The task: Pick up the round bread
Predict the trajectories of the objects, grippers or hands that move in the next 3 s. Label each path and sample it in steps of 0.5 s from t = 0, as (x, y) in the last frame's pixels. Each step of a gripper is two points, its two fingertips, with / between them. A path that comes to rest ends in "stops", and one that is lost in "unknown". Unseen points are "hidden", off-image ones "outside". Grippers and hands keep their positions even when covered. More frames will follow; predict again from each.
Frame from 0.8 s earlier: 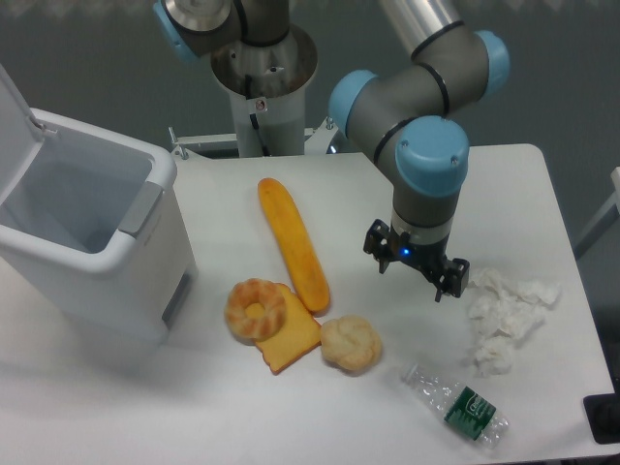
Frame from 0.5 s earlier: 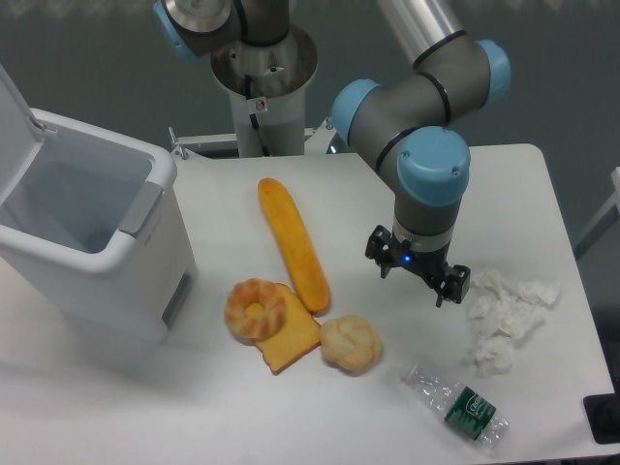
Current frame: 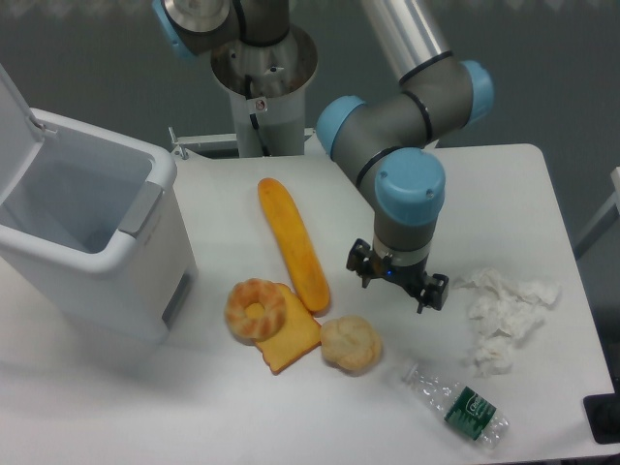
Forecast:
pale round bread roll: (351, 343) (351, 343) (351, 343) (349, 346) (352, 344) (387, 328) (406, 319)
gripper: (422, 307)/(371, 284) (393, 321)/(345, 298) (385, 347)/(339, 322) (370, 345)/(343, 330) (362, 332)/(362, 332) (390, 305)/(390, 305) (434, 303)/(434, 303)

